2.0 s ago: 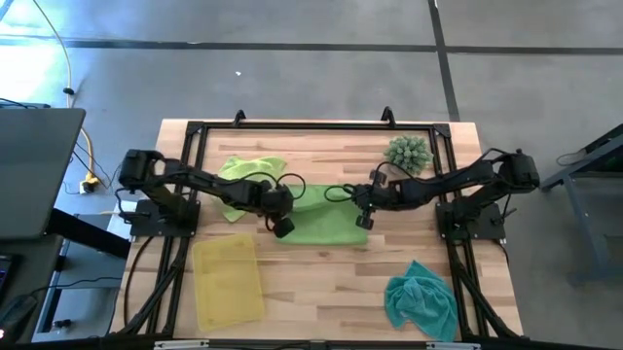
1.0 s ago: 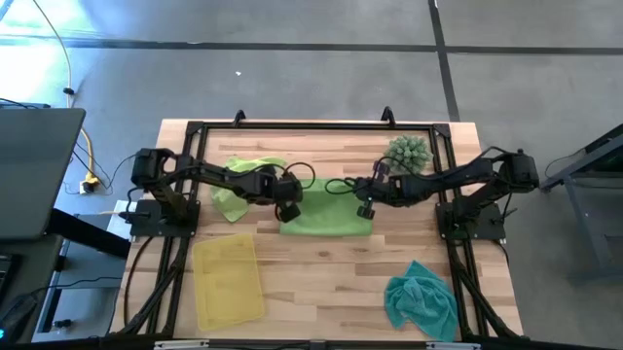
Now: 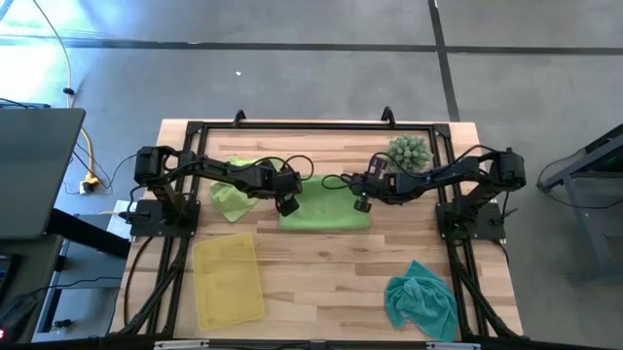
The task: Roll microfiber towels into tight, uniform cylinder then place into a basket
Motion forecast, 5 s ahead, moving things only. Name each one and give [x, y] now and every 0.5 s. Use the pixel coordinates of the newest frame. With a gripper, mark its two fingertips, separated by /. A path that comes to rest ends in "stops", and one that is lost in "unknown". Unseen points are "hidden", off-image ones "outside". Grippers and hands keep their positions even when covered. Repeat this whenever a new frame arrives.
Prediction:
green microfiber towel: [323, 203] [323, 202] [322, 200] [322, 200] [323, 202] [330, 210] [340, 221] [339, 223] [336, 232] stops
robot's left gripper: [284, 186]/[284, 186] [283, 182]/[283, 182] [282, 178]/[283, 180] [288, 176]/[292, 183] [290, 194]/[292, 201] [301, 222]/[304, 228] [317, 221]/[317, 228] [300, 224]/[300, 232] [304, 259]/[304, 266] [313, 247]/[312, 256] [305, 245]/[304, 253]
robot's right gripper: [358, 179]/[358, 179] [357, 173]/[357, 173] [358, 173]/[360, 169] [347, 199]/[352, 192] [347, 219]/[351, 212] [359, 210]/[361, 202] [359, 208]/[365, 202] [367, 223]/[373, 218] [366, 202]/[371, 195] [354, 220]/[358, 213] [355, 230]/[360, 223]

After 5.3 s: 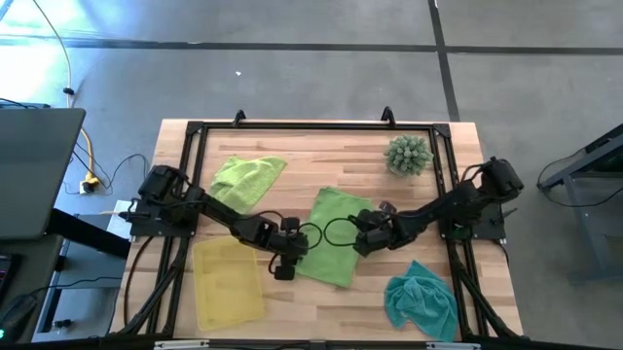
robot's left gripper: [303, 252]/[302, 260] [314, 261]/[312, 269] [313, 263]/[309, 270] [313, 266]/[308, 272] [318, 272]/[313, 278] [314, 276]/[314, 276] stops
robot's right gripper: [359, 227]/[364, 220] [359, 218]/[363, 210] [375, 257]/[374, 248] [372, 261]/[369, 253] [369, 269]/[365, 261] [369, 270]/[367, 265] [370, 271]/[370, 270] [371, 282]/[368, 275] [367, 280]/[365, 274] [367, 283]/[365, 277] [369, 286]/[364, 276]

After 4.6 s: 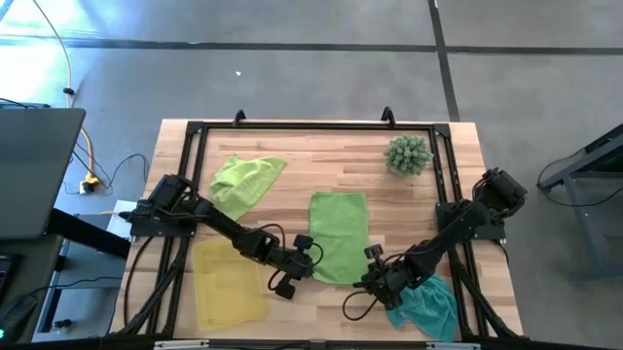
green microfiber towel: [340, 238] [340, 238] [340, 239] [340, 238] [336, 233] [334, 229] [334, 227] stops
robot's left gripper: [313, 274]/[313, 274] [313, 274]/[313, 274] [313, 274]/[313, 274] [314, 274]/[314, 274] [312, 273]/[312, 273] [308, 264]/[308, 264] [307, 259]/[307, 259] [308, 255]/[308, 255] stops
robot's right gripper: [367, 283]/[365, 277] [370, 287]/[364, 276] [365, 285]/[363, 277] [367, 278]/[366, 278] [364, 273]/[364, 272] [361, 258]/[361, 258] [361, 259]/[362, 254] [354, 275]/[353, 268] [344, 281]/[343, 275] [344, 276]/[343, 271] [348, 267]/[347, 261]

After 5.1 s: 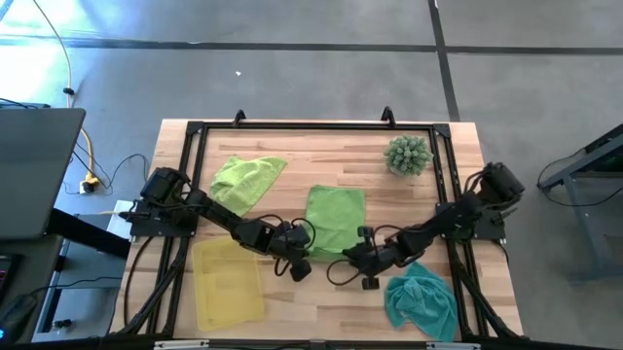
green microfiber towel: [335, 224] [335, 222] [336, 221] [336, 221] [336, 221] [337, 221] [338, 223] [336, 224] [328, 227] [324, 230] [317, 223]
robot's left gripper: [309, 253]/[309, 253] [309, 252]/[310, 252] [308, 236]/[309, 243] [316, 252]/[313, 262] [309, 241]/[307, 251] [307, 239]/[306, 246] [305, 244]/[305, 245] [304, 246]/[304, 247] [302, 257]/[302, 258] [300, 261]/[300, 262] [297, 255]/[297, 256]
robot's right gripper: [349, 262]/[348, 257] [351, 260]/[350, 251] [352, 261]/[353, 251] [352, 261]/[353, 252] [352, 261]/[353, 252] [352, 262]/[352, 252] [352, 270]/[351, 259] [352, 265]/[351, 255] [354, 259]/[354, 257] [349, 257]/[349, 257] [345, 242]/[345, 242]

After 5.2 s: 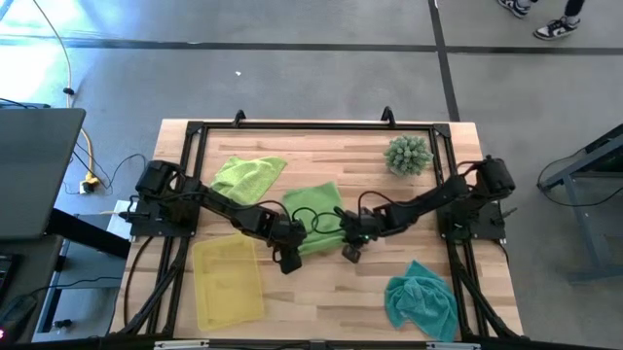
green microfiber towel: [314, 220] [314, 218] [314, 217] [313, 215] [313, 214] [313, 214] [313, 215] [312, 216] [313, 220] [314, 230] [315, 234]
robot's left gripper: [297, 251]/[298, 252] [296, 246]/[296, 252] [305, 248]/[305, 255] [302, 238]/[302, 244] [301, 240]/[302, 246] [302, 240]/[302, 246] [302, 240]/[302, 246] [300, 241]/[301, 247] [299, 253]/[299, 260] [300, 253]/[299, 260] [303, 256]/[303, 263]
robot's right gripper: [344, 239]/[344, 239] [345, 239]/[345, 239] [344, 239]/[344, 239] [344, 240]/[344, 239] [342, 245]/[342, 239] [338, 249]/[337, 241] [339, 243]/[338, 231] [342, 237]/[342, 230] [343, 237]/[343, 237] [343, 260]/[343, 260] [342, 256]/[342, 256]

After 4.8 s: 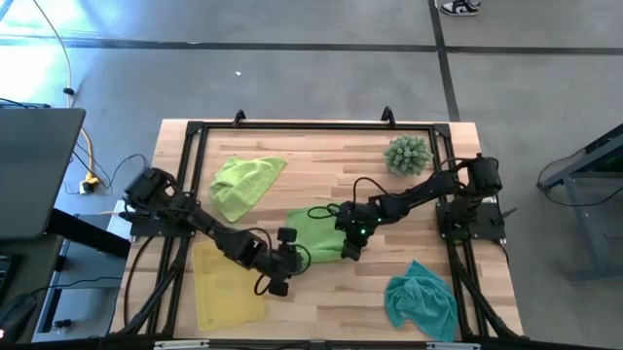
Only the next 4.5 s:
robot's left gripper: [304, 258]/[303, 265] [301, 252]/[301, 263] [299, 256]/[299, 257] [298, 272]/[298, 272] [297, 268]/[297, 269] [297, 267]/[297, 268] [297, 267]/[297, 268] [298, 267]/[298, 268] [298, 267]/[298, 268] [293, 261]/[293, 266]
robot's right gripper: [342, 256]/[342, 256] [342, 256]/[342, 256] [341, 255]/[341, 254] [344, 250]/[342, 243] [348, 266]/[344, 258] [348, 267]/[345, 259] [346, 258]/[343, 250] [343, 258]/[340, 250] [341, 257]/[337, 247] [340, 250]/[340, 249]

